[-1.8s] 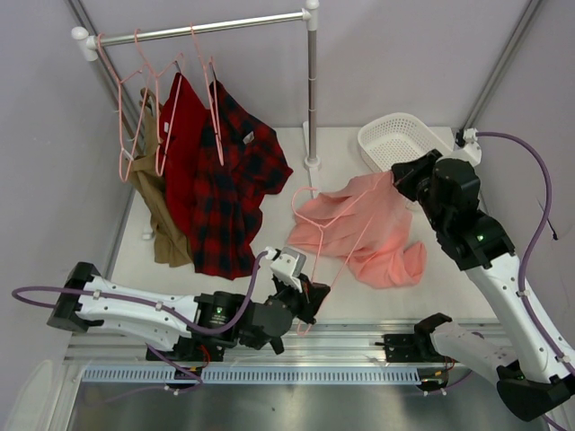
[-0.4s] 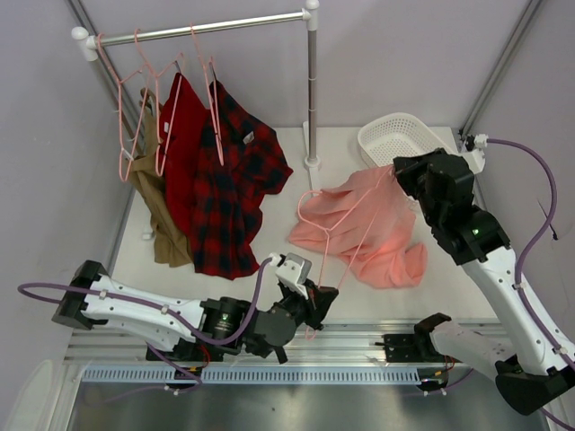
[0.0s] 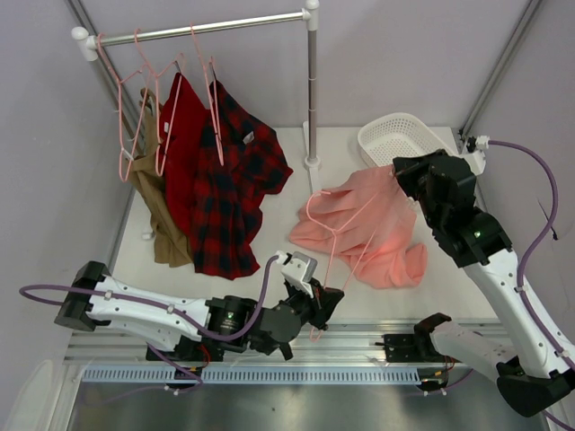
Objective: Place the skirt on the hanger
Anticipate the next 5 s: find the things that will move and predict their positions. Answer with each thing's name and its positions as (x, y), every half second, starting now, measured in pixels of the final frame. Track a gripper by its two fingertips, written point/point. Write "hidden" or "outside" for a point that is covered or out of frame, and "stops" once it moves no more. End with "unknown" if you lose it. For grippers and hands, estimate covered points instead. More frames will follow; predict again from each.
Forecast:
salmon pink skirt: (366, 227) (365, 229) (364, 231) (363, 232) (362, 234) (356, 232) (345, 229) (333, 228) (332, 227) (328, 229) (328, 231)
pink plastic hanger: (349, 241) (342, 238) (338, 234) (338, 229) (338, 223) (323, 213) (297, 204) (276, 197) (278, 189) (286, 180) (290, 177)
robot's left gripper: (342, 291)/(342, 291) (337, 286)/(338, 287) (334, 283)/(334, 283) (336, 281)/(337, 281) (336, 271)/(336, 271) (327, 261)/(328, 261) (300, 251)/(300, 251) (281, 243)/(281, 243) (282, 232)/(282, 232) (293, 217)/(293, 217) (293, 217)/(293, 217)
robot's right gripper: (398, 159)/(398, 159) (396, 162)/(396, 162) (397, 165)/(397, 165) (385, 173)/(385, 173) (378, 178)/(378, 178) (374, 179)/(383, 189) (388, 217)/(404, 227) (362, 237)/(382, 245) (361, 237)/(361, 237) (338, 277)/(348, 274) (342, 244)/(367, 249)

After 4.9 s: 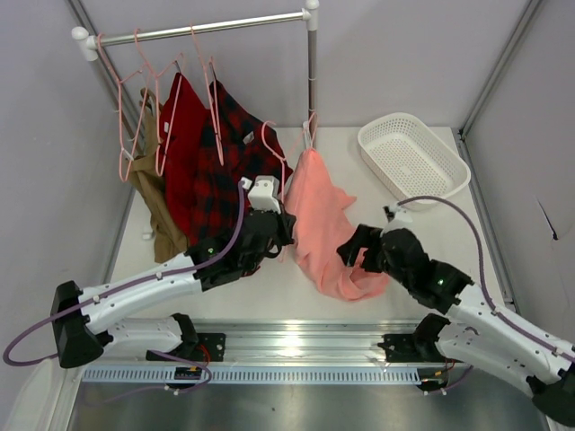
salmon pink skirt: (328, 231) (328, 231) (329, 231) (328, 230) (327, 228) (327, 233) (326, 249) stops
pink plastic hanger: (290, 177) (289, 177) (287, 178) (286, 176) (288, 171) (292, 174) (280, 193) (270, 197) stops
robot's left gripper: (293, 216)/(293, 216) (291, 217)/(292, 217) (292, 217)/(292, 218) (291, 217)/(292, 217) (290, 211)/(290, 211) (299, 207)/(299, 207) (281, 231)/(281, 231) (277, 240)/(277, 240) stops
robot's right gripper: (338, 250)/(363, 253) (358, 234)/(377, 246) (352, 235)/(368, 244) (354, 234)/(359, 237) (349, 219)/(349, 219) (314, 277)/(314, 277) (300, 302)/(310, 295) (312, 277)/(328, 271) (320, 270)/(336, 268) (319, 274)/(335, 270) (326, 273)/(331, 271)

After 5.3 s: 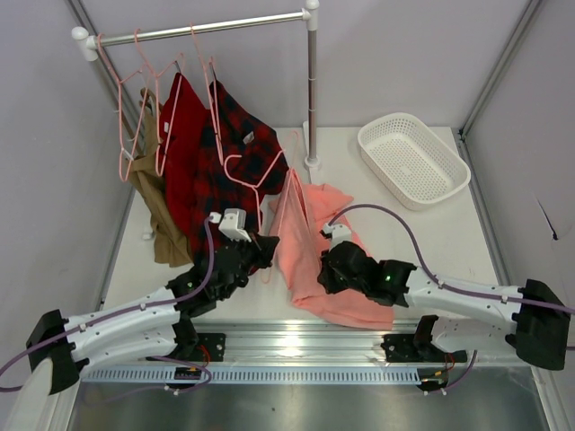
salmon pink skirt: (327, 254) (324, 256) (319, 257) stops
pink plastic hanger: (269, 198) (262, 200) (245, 207) (241, 209) (236, 212) (232, 215) (230, 215) (228, 215) (229, 216) (237, 217) (242, 216)
robot's left gripper: (276, 236)/(277, 236) (272, 239)/(272, 239) (257, 248)/(258, 248) (256, 248)/(256, 248) (250, 249)/(250, 249) (246, 252)/(246, 252) (243, 253)/(243, 253) (242, 253)/(242, 253) (241, 254)/(241, 254) (249, 255)/(250, 255) (253, 253)/(254, 253)
robot's right gripper: (319, 279)/(319, 279) (270, 290)/(270, 290) (262, 301)/(268, 297) (267, 295)/(278, 288) (253, 284)/(267, 277) (257, 277)/(279, 270) (262, 277)/(278, 272) (272, 276)/(272, 276) (283, 272)/(283, 272) (308, 284)/(308, 284) (298, 275)/(304, 275)

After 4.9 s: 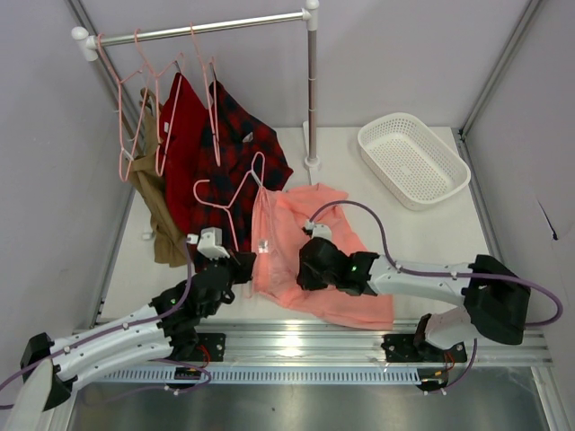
pink plastic hanger: (242, 216) (244, 216) (239, 216) (239, 215) (240, 216) (240, 216) (240, 216) (241, 216) (248, 211) (252, 210) (251, 215)
robot's left gripper: (253, 253)/(253, 253) (254, 254)/(254, 254) (252, 252)/(252, 252) (251, 253)/(252, 253) (252, 253)/(252, 253) (252, 253)/(252, 253) (251, 253)/(251, 253) (251, 251)/(251, 251) (257, 246)/(258, 246) (263, 244)/(263, 244) (263, 249)/(264, 249)
robot's right gripper: (298, 280)/(303, 279) (283, 253)/(290, 252) (262, 274)/(268, 273) (273, 283)/(279, 282) (275, 286)/(286, 284) (272, 279)/(284, 276) (278, 277)/(278, 277) (270, 280)/(270, 280) (267, 287)/(267, 287) stops

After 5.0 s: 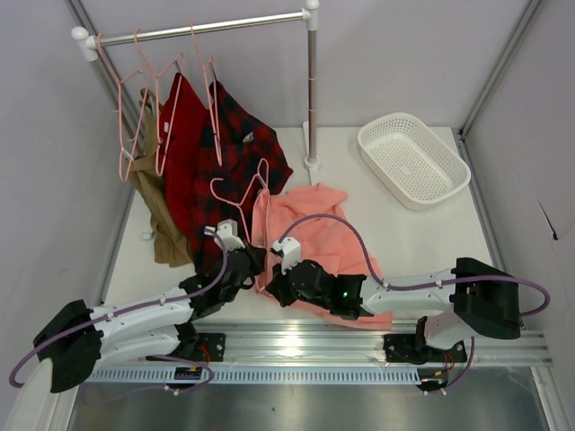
salmon pink skirt: (317, 257) (317, 257) (317, 257) (316, 257) (314, 257) (313, 256) (312, 256) (311, 255) (308, 254) (299, 254) (291, 255)
pink plastic hanger: (251, 215) (249, 217) (251, 220) (247, 220) (244, 217) (245, 218) (245, 218) (246, 217) (243, 217) (242, 210) (258, 198)
robot's left gripper: (263, 249)/(264, 249) (262, 251)/(263, 251) (263, 255)/(263, 255) (259, 255)/(259, 255) (257, 252)/(257, 251) (253, 255)/(253, 254) (256, 255)/(256, 255) (256, 255)/(256, 255) (254, 255)/(254, 254) (245, 247)/(246, 247) (247, 252)/(248, 252)
robot's right gripper: (267, 287)/(267, 287) (264, 285)/(264, 285) (264, 283)/(264, 283) (261, 274)/(261, 274) (263, 268)/(263, 268) (258, 278)/(263, 274) (253, 288)/(258, 280) (248, 285)/(252, 279) (252, 268)/(254, 266) (257, 261)/(271, 252) (271, 225)/(292, 218)

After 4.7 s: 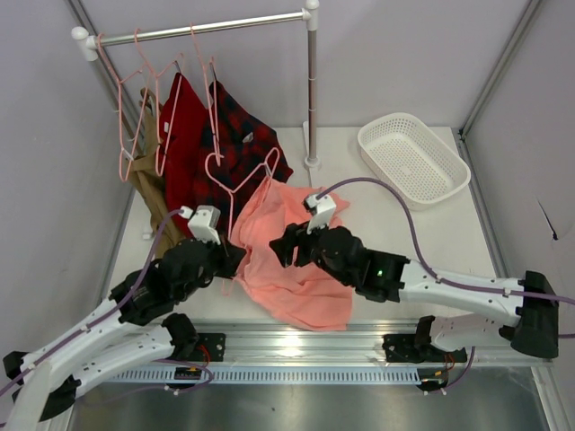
salmon pink skirt: (293, 254) (289, 256) (280, 225) (266, 199) (262, 190) (266, 182) (269, 177) (271, 176) stops
pink plastic hanger: (243, 205) (268, 194) (263, 145) (244, 103) (240, 89) (246, 78) (253, 74) (254, 81) (255, 86) stops
robot's left gripper: (244, 250)/(244, 250) (252, 240)/(253, 240) (255, 188)/(256, 189) (244, 146)/(244, 146) (246, 129)/(246, 129) (257, 118)/(257, 118) (250, 109)/(251, 109) (260, 121)/(260, 121) (218, 108)/(256, 108) (154, 187)/(194, 189) (200, 254)/(228, 258)
robot's right gripper: (271, 243)/(289, 235) (270, 214)/(291, 207) (360, 188)/(386, 196) (385, 188)/(413, 200) (384, 194)/(411, 206) (380, 196)/(406, 208) (376, 201)/(401, 213) (371, 199)/(397, 210) (379, 189)/(407, 199) (390, 192)/(419, 199) (359, 220)/(384, 220)

